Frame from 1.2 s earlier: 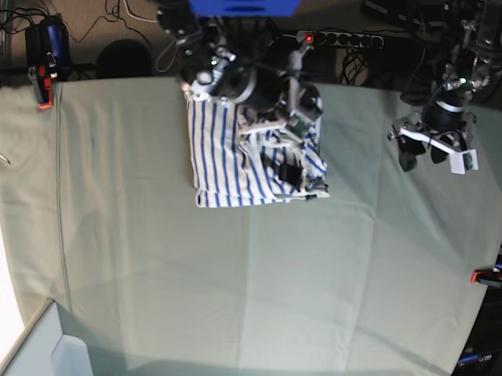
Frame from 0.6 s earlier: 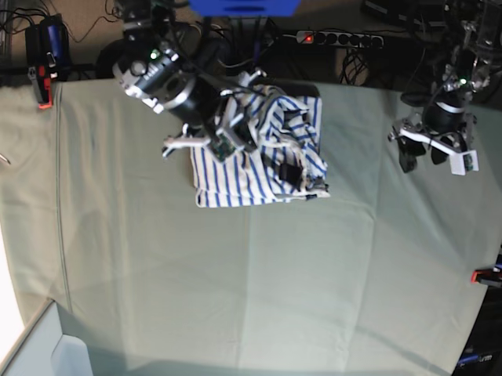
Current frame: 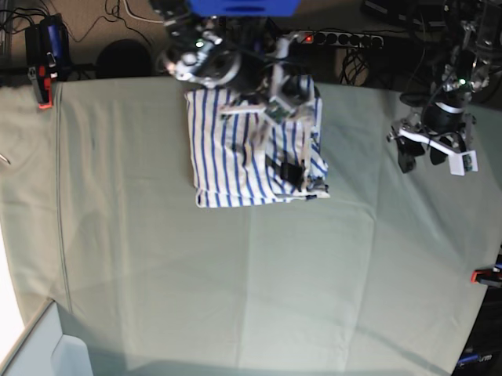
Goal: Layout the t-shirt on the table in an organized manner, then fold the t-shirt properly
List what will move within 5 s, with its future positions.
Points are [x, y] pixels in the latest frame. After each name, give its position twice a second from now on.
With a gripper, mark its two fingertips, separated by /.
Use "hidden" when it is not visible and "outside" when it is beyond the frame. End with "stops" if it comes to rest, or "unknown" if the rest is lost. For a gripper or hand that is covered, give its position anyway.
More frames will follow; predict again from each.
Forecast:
blue and white striped t-shirt: [256, 147] [255, 147] [254, 147] [254, 147] [253, 147] [253, 147] [249, 172] [203, 169] [198, 171] [193, 172] [189, 172]
robot's left gripper: [432, 162]/[406, 168] [433, 161]/[402, 168] [402, 163]/[362, 170] [339, 166]/[296, 163] [330, 159]/[289, 162] [308, 159]/[283, 158] [286, 193]/[279, 192] [215, 211]/[212, 204] [207, 211]/[207, 204] [178, 202]/[178, 194] [180, 226]/[178, 193]
robot's right gripper: [297, 97]/[296, 98] [265, 127]/[263, 128] [226, 167]/[225, 168] [200, 176]/[199, 177] [189, 174]/[187, 175] [190, 169]/[189, 170] [147, 165]/[146, 166] [114, 154]/[113, 154] [111, 153]/[109, 153] [112, 130]/[111, 130] [117, 120]/[115, 120]

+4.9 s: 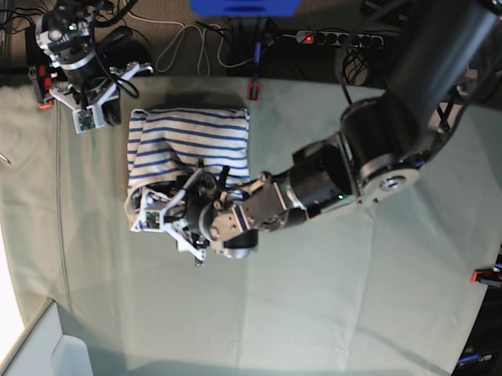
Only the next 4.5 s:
robot's left gripper: [180, 215]/[180, 190] [205, 306]/[184, 278] [360, 252]/[331, 234] [489, 129]/[461, 132] [470, 83]/[445, 88] [450, 94]/[425, 98] [416, 56]/[416, 56] [378, 35]/[378, 35] [344, 27]/[344, 27] [339, 38]/[339, 38]
robot's right gripper: [117, 119]/[116, 120] [115, 115]/[113, 115] [114, 114]/[112, 114] [116, 196]/[114, 196] [148, 221]/[146, 221] [104, 226]/[103, 226] [82, 89]/[81, 89] [111, 25]/[109, 25] [160, 13]/[159, 13] outside

